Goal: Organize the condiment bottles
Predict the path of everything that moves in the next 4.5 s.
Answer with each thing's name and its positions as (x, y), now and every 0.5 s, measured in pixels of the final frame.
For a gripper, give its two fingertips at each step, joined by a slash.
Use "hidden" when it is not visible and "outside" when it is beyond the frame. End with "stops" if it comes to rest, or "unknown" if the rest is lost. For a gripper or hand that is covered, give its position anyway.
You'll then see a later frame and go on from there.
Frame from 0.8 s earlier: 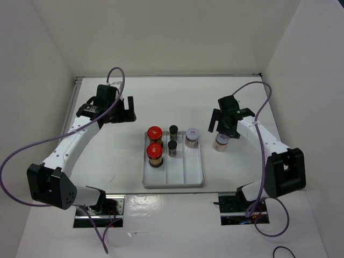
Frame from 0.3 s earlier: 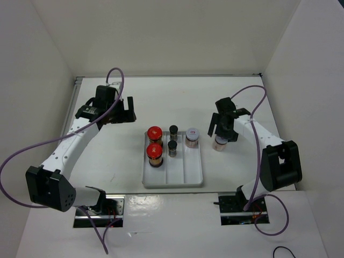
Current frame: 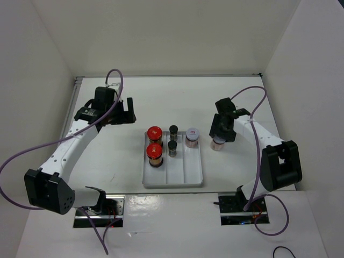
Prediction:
white-lidded spice jar: (218, 142) (217, 143) (211, 143) (201, 147) (194, 151) stops
robot's left gripper: (117, 120)/(135, 118) (117, 120)/(135, 118) (117, 120)/(135, 119) (117, 121)/(135, 119) (117, 121)/(135, 119) (116, 121)/(134, 119) (115, 121)/(133, 119) (114, 121)/(132, 119) (112, 116)/(131, 114) (100, 113)/(120, 111)
robot's right gripper: (213, 137)/(226, 141) (211, 138)/(224, 142) (205, 139)/(219, 141) (193, 144)/(207, 144) (189, 148)/(202, 148) (187, 151)/(201, 151) (185, 151)/(202, 150) (182, 131)/(201, 132) (213, 103)/(231, 109) (210, 104)/(228, 109)

